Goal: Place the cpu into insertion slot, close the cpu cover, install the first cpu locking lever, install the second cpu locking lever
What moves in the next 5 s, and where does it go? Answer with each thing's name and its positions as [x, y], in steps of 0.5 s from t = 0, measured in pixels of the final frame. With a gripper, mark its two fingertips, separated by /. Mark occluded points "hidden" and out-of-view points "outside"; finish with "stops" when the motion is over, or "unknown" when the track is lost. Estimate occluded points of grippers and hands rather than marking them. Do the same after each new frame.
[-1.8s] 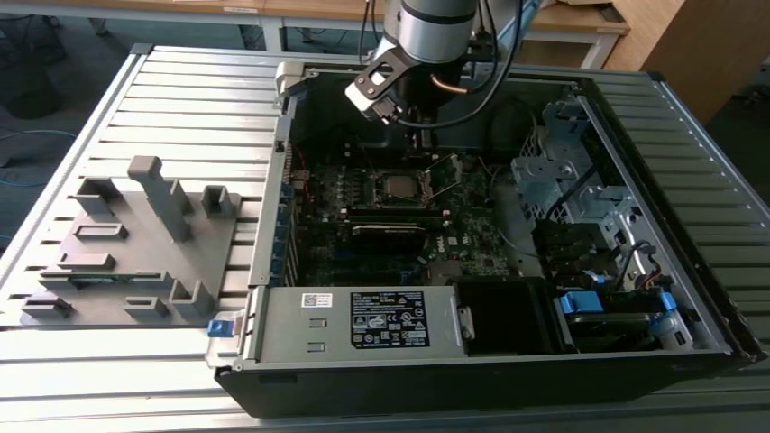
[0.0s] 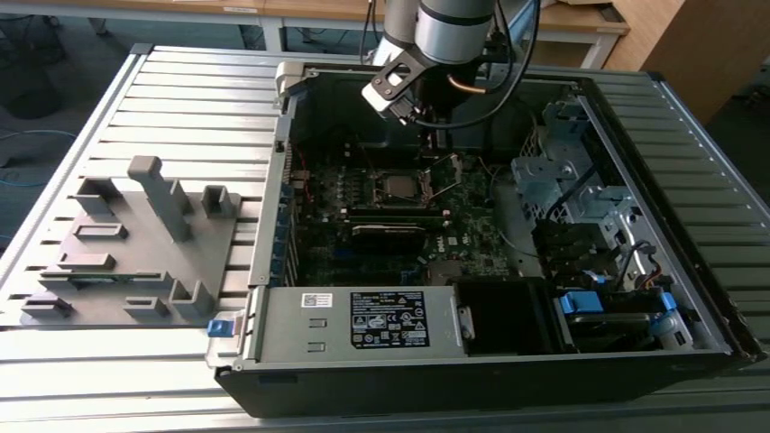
gripper: [426, 164]/[426, 164] [427, 162]/[427, 162] [427, 161]/[427, 161] [428, 161]/[428, 161] [431, 161]/[431, 161] [434, 161]/[434, 161] [435, 161]/[435, 161] [436, 161]/[436, 161] [437, 161]/[437, 161] [440, 161]/[440, 161] [444, 161]/[444, 161]

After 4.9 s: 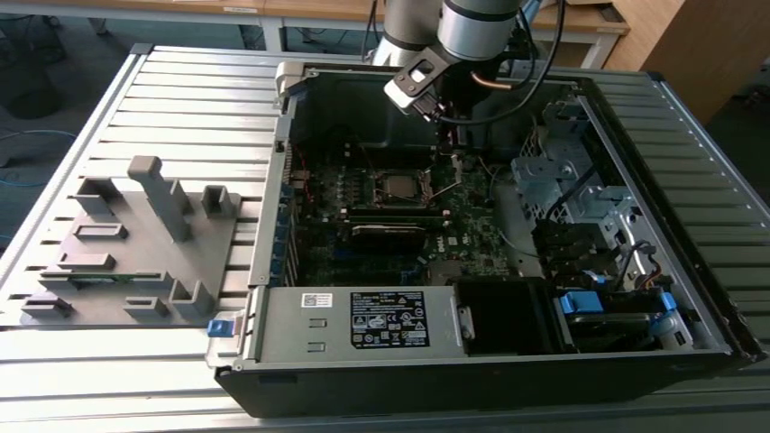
gripper: [443, 161]/[443, 161] [445, 161]/[445, 161] [445, 161]/[445, 161] [445, 160]/[445, 160] [445, 160]/[445, 160] [446, 160]/[446, 160] [450, 160]/[450, 160] [454, 160]/[454, 160] [459, 160]/[459, 160] [463, 160]/[463, 160] [467, 160]/[467, 160]

